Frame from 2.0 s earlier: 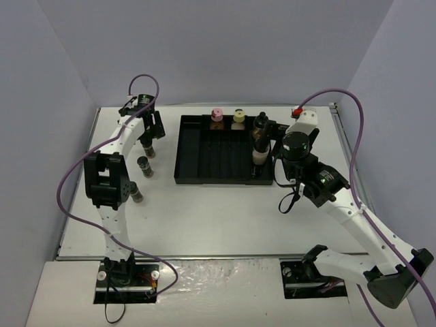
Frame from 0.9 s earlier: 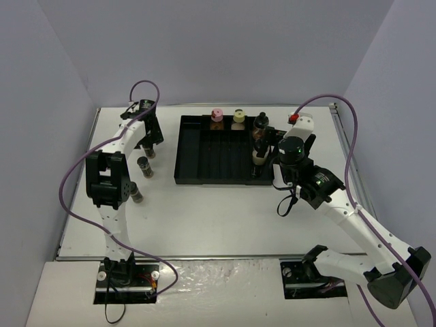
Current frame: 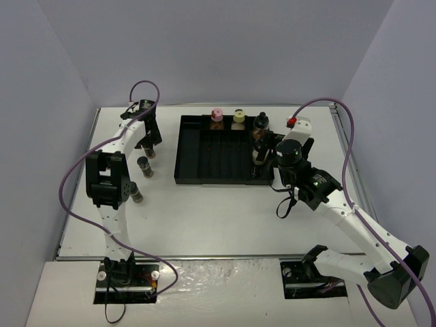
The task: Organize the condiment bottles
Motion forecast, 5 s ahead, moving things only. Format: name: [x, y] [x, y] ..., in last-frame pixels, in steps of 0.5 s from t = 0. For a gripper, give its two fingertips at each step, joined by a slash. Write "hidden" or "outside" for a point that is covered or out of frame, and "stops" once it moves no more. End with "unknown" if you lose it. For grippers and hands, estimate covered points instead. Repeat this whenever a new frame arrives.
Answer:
black-capped spice jar: [148, 148] [148, 148] [148, 146] [154, 129] [171, 118] [182, 125] [184, 130] [186, 134] stops
robot's left gripper: [145, 147]/[155, 144] [145, 144]/[153, 142] [145, 144]/[153, 142] [149, 127]/[156, 125] [170, 115]/[178, 114] [179, 121]/[186, 122] [183, 126]/[190, 127] [185, 130]/[192, 131] [182, 129]/[195, 131] [177, 131]/[192, 133] [149, 134]/[169, 132]
robot's right gripper: [263, 146]/[287, 151] [263, 147]/[286, 152] [263, 148]/[287, 153] [264, 150]/[287, 155] [265, 150]/[288, 156] [265, 152]/[288, 158] [265, 153]/[288, 158] [265, 155]/[288, 160] [265, 156]/[288, 161] [266, 158]/[289, 163] [268, 158]/[291, 164]

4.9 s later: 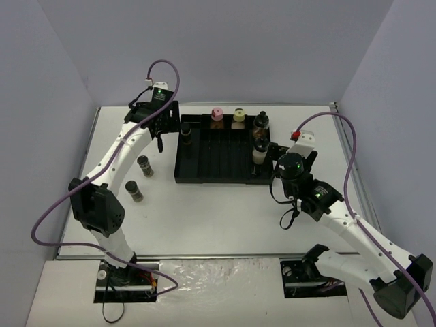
black-capped spice jar: [145, 167] [145, 167] [145, 167] [145, 167] [145, 167] [146, 167] [157, 153] [173, 143] [184, 140] [187, 145] [188, 147]
robot's left gripper: [152, 129]/[172, 128] [133, 157]/[152, 152] [134, 159]/[152, 154] [139, 164]/[155, 158] [141, 166]/[153, 161] [144, 166]/[152, 163] [163, 116]/[172, 114] [178, 135]/[186, 134] [181, 138]/[189, 138] [185, 146]/[193, 146] [187, 145]/[194, 144]

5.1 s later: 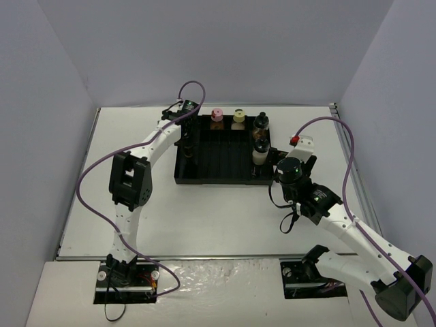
black-capped spice jar: hidden hidden hidden [134, 192] [134, 192] [135, 192] [135, 190] [150, 175] [179, 157] [187, 160] [189, 164]
robot's left gripper: [187, 145]/[194, 144] [185, 146]/[195, 146] [180, 142]/[194, 141] [143, 161]/[160, 157] [118, 185]/[135, 177] [126, 194]/[143, 185] [133, 190]/[140, 186] [141, 151]/[149, 148] [179, 155]/[187, 155] [188, 160]/[195, 160] [190, 159]/[198, 159]

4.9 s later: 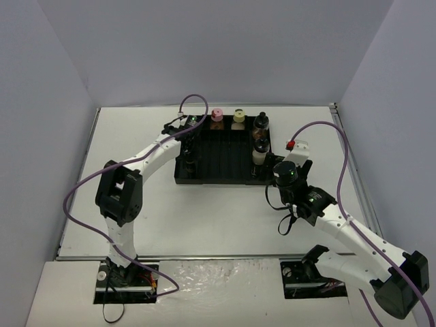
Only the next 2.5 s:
robot's left gripper: [190, 159]/[198, 159] [184, 164]/[196, 163] [178, 160]/[194, 159] [171, 134]/[192, 135] [154, 120]/[179, 123] [147, 123]/[174, 125]
robot's right gripper: [265, 168]/[288, 173] [265, 168]/[288, 173] [265, 168]/[287, 173] [261, 156]/[285, 162] [249, 122]/[275, 127] [239, 113]/[265, 116]

